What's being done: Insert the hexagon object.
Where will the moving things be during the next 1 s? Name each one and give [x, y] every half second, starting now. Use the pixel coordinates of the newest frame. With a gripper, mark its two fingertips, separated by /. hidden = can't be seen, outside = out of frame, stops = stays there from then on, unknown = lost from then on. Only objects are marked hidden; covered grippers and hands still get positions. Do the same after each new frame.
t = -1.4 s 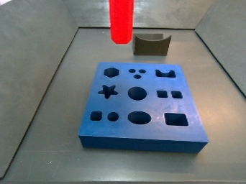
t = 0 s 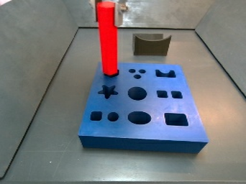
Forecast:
robot gripper: [98, 21]/[117, 26] [99, 24]/[118, 30] [99, 26]/[117, 32]

